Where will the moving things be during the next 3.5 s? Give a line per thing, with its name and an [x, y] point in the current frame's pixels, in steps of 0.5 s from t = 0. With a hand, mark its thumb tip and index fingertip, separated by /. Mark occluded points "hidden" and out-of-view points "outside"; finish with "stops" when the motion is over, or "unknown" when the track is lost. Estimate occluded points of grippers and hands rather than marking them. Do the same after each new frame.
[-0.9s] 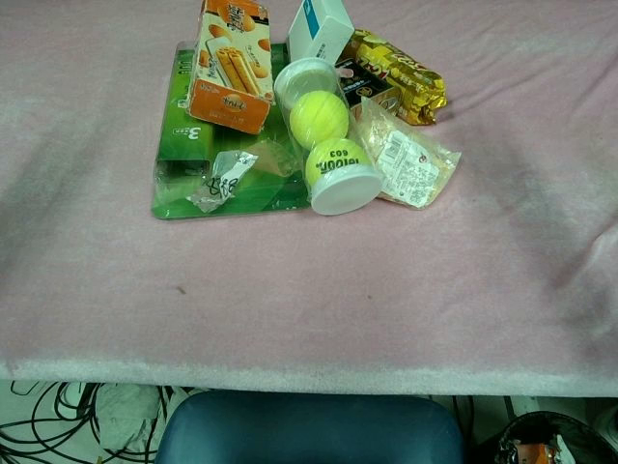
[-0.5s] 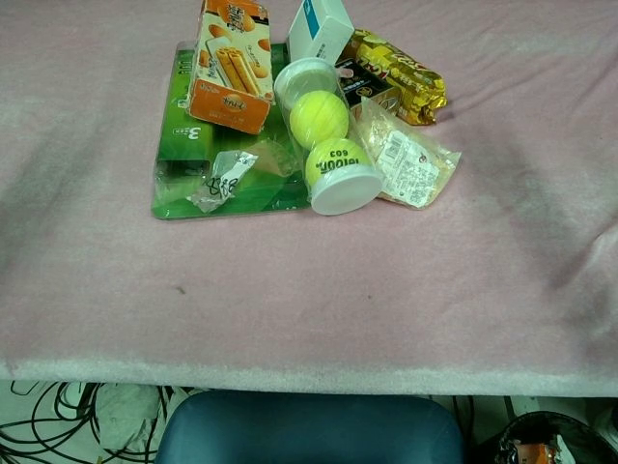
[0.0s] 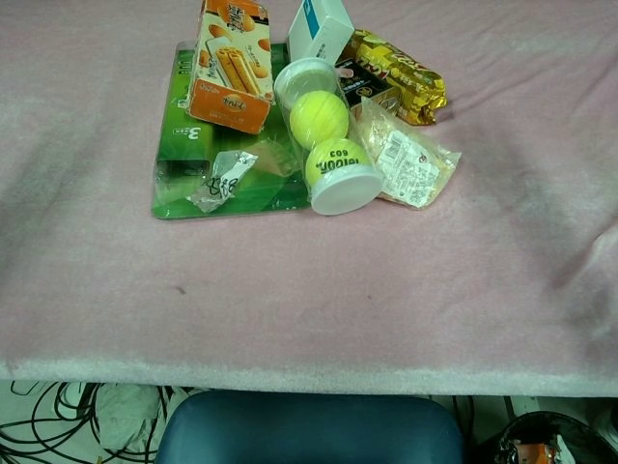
clear tennis ball tube: [327, 135] [327, 135] [327, 135] [327, 135] [313, 129] [309, 124] [312, 126] [337, 103]
green blister pack: [232, 133] [232, 133] [232, 133] [232, 133] [220, 129] stops
orange biscuit box: [231, 62] [231, 62] [231, 62] [231, 62] [220, 60] stops
white and blue box: [320, 31] [320, 31] [320, 31] [320, 31] [311, 32] [304, 34] [300, 36] [300, 38]
small black box: [365, 92] [365, 92] [365, 92] [365, 92] hidden hidden hidden [346, 95]
five-fingered robot hand: outside [552, 92]/[517, 0] [409, 166]/[315, 14] [372, 159]/[252, 62] [356, 148]/[231, 94] [350, 130]/[247, 100] [350, 122]/[259, 110] [378, 98]/[283, 81]

